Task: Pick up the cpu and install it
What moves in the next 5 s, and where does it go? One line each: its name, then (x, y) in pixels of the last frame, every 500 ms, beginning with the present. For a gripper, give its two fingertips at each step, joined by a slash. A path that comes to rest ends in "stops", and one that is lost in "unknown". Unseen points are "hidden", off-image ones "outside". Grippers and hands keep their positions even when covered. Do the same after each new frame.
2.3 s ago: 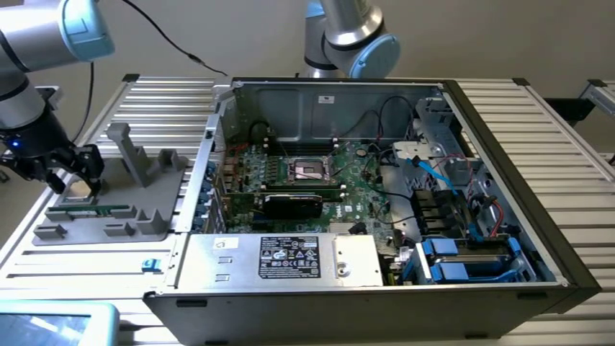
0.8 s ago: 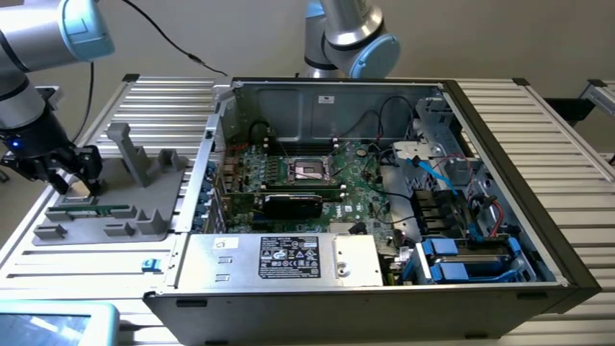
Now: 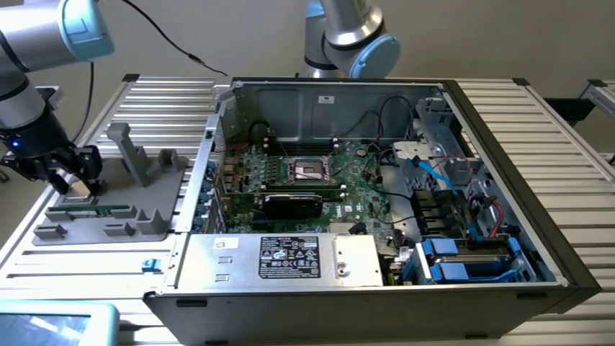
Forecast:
silver cpu chip: (79, 191) (79, 191) (79, 191) (79, 191) (79, 191) (78, 190) (76, 188) (72, 182) (66, 175) (60, 167) (55, 160)
black two-finger gripper: (63, 192)/(96, 191) (64, 192)/(96, 191) (65, 192)/(96, 191) (65, 192)/(96, 191) (65, 192)/(96, 191) (64, 191)/(95, 190) (62, 188)/(93, 188) (57, 183)/(89, 182) (51, 176)/(83, 174) (45, 168)/(78, 167) (40, 161)/(72, 159)

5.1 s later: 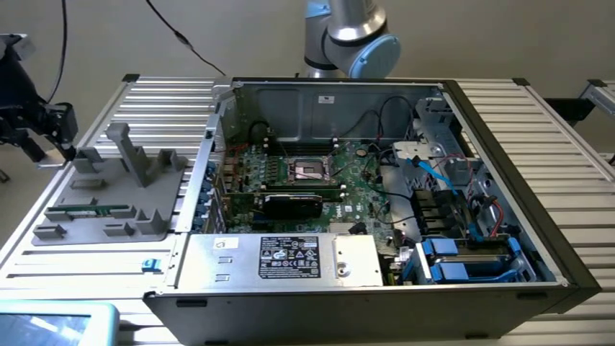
silver cpu chip: (54, 159) (45, 148) (36, 138) (27, 127) (18, 116) (15, 109) (12, 103) (10, 96) (8, 89) (14, 86) (31, 86)
black two-finger gripper: (38, 160)/(71, 158) (30, 148)/(63, 147) (21, 137)/(56, 136) (12, 126)/(48, 125) (3, 115)/(40, 115) (1, 107)/(37, 107) (1, 101)/(35, 100) (0, 94)/(32, 93) (0, 88)/(30, 87) (6, 84)/(36, 83) (20, 84)/(53, 83)

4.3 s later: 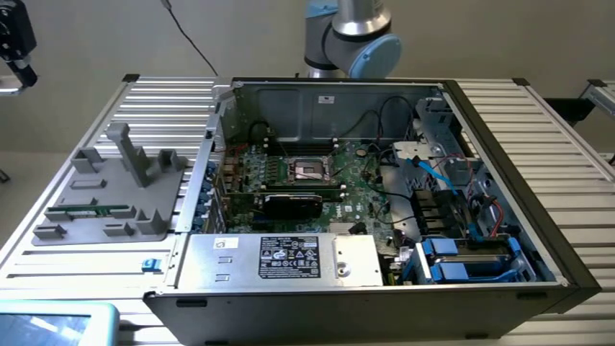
silver cpu chip: (7, 86) (24, 86) (41, 86) (58, 86) (76, 86) (95, 86) (113, 85) (129, 85) (144, 85) (160, 85) (177, 85)
black two-finger gripper: (0, 84)/(29, 83) (14, 84)/(46, 83) (29, 84)/(64, 83) (43, 84)/(81, 84) (60, 85)/(99, 84) (79, 85)/(117, 84) (96, 85)/(134, 84) (112, 85)/(150, 84) (128, 85)/(166, 84) (144, 85)/(181, 84) (159, 85)/(197, 84)

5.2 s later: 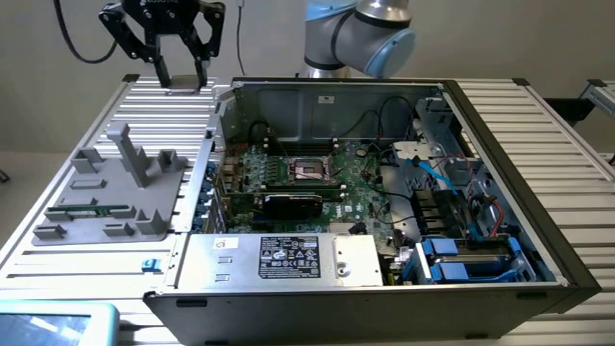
silver cpu chip: (184, 85) (199, 85) (215, 85) (230, 85) (244, 85) (259, 85) (270, 84) (278, 84) (287, 83) (295, 83) (301, 82)
black two-finger gripper: (165, 85)/(203, 84) (181, 85)/(218, 84) (197, 85)/(233, 84) (211, 86)/(248, 85) (226, 86)/(262, 85) (241, 86)/(277, 85) (252, 86)/(288, 84) (261, 86)/(297, 84) (269, 85)/(305, 84) (277, 85)/(313, 84) (284, 84)/(319, 83)

